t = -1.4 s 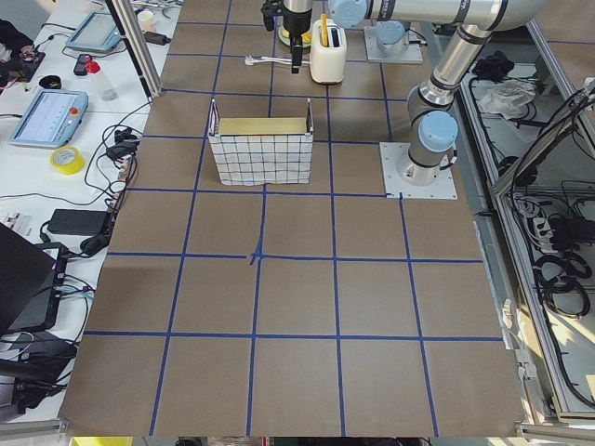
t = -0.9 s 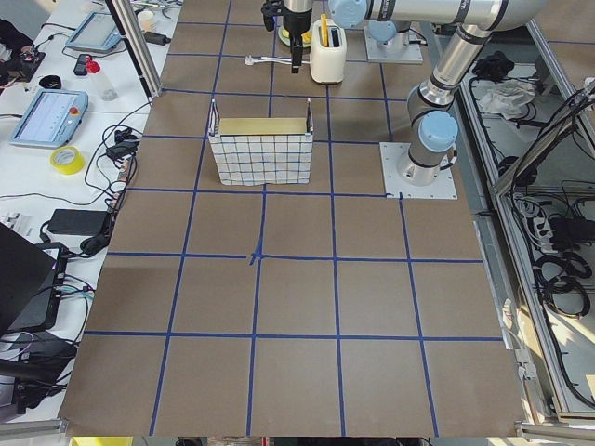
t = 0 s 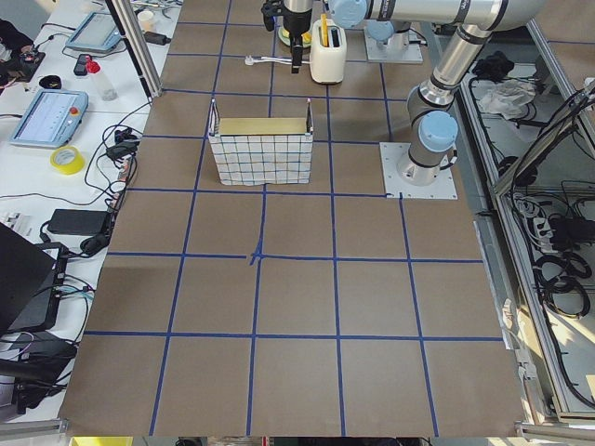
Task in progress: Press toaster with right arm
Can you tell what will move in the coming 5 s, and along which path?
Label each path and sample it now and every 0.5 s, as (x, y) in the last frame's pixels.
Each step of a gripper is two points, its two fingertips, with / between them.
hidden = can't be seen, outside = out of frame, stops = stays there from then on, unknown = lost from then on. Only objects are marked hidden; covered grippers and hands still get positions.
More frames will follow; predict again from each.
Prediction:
right gripper: (326, 15)/(328, 15) (326, 20)/(328, 20) (325, 24)/(327, 24) (325, 29)/(327, 29) (325, 34)/(327, 34) (325, 30)/(327, 30) (325, 22)/(327, 22) (325, 18)/(327, 18) outside outside outside

